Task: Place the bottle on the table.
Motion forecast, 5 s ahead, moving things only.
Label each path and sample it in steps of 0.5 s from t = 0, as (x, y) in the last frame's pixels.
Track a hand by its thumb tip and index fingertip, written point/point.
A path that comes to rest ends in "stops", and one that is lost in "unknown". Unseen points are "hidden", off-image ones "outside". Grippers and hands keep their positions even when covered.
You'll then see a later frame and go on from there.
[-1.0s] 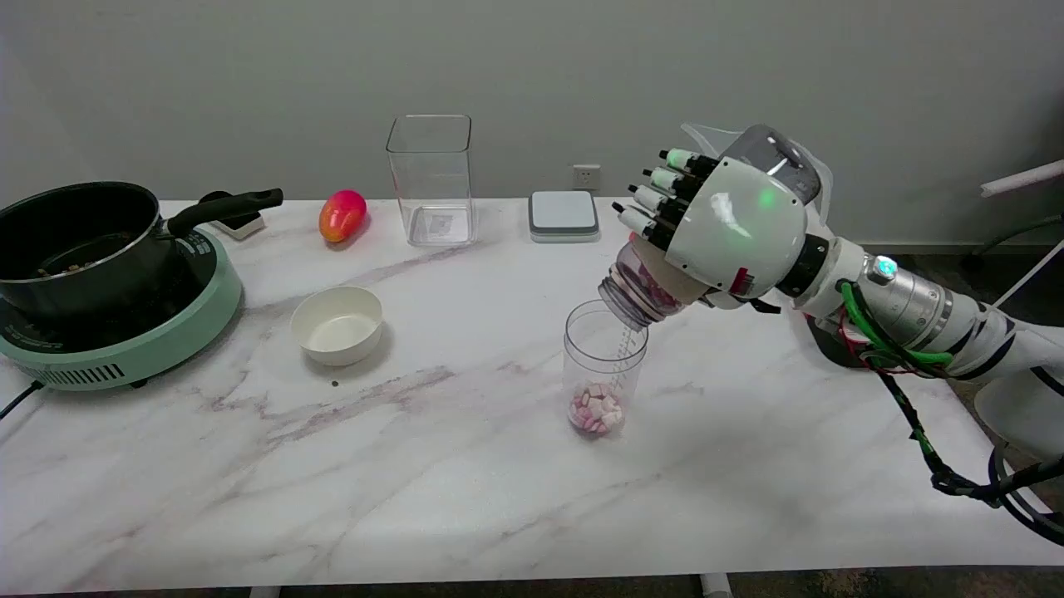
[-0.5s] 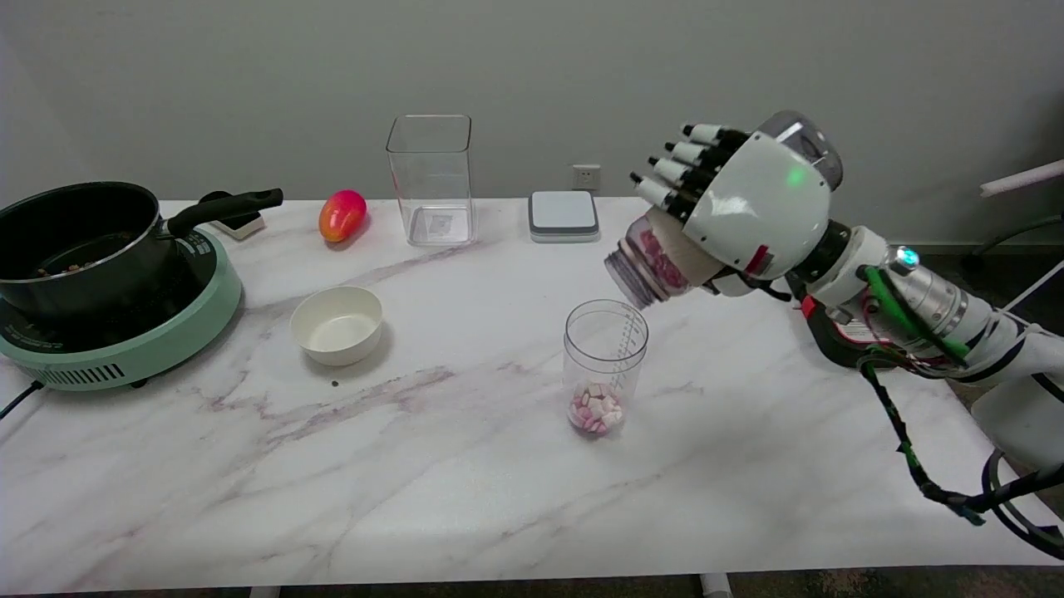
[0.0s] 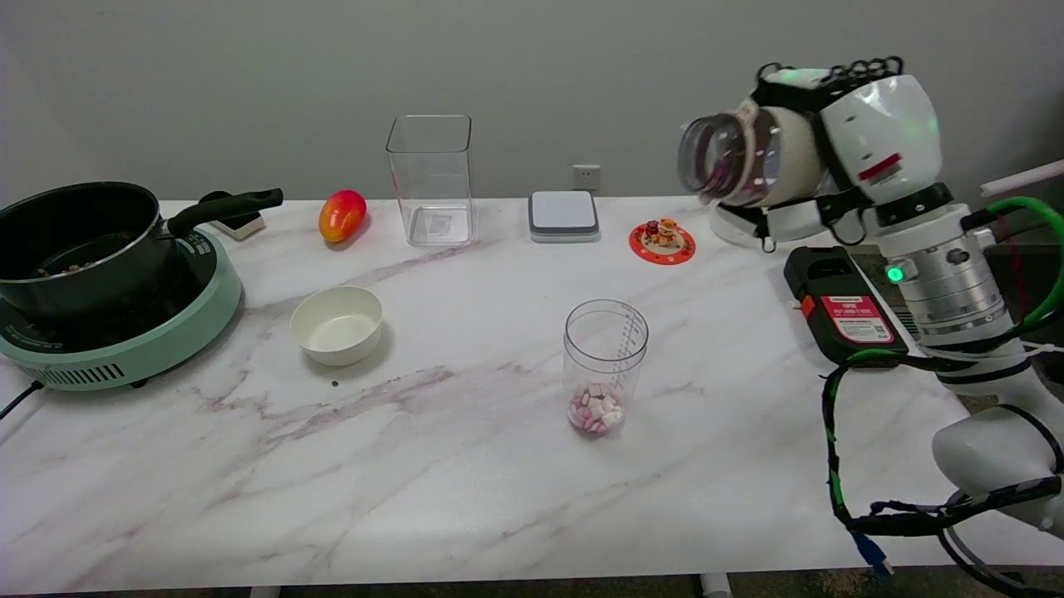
clear purple bottle with beige sleeve: (788, 153) (811, 198) (765, 223) (718, 228) (710, 243) (702, 247) (699, 248) (708, 252) (711, 264) (713, 275) (715, 276)
white five-fingered robot hand: (711, 209)/(752, 96) (748, 214)/(823, 128) (716, 229)/(785, 173) (677, 233)/(737, 186) (674, 237)/(730, 203) (669, 236)/(722, 211) (660, 240)/(720, 210) (666, 246)/(729, 212) (671, 270)/(735, 224) (680, 302)/(739, 238) (690, 311)/(743, 243)

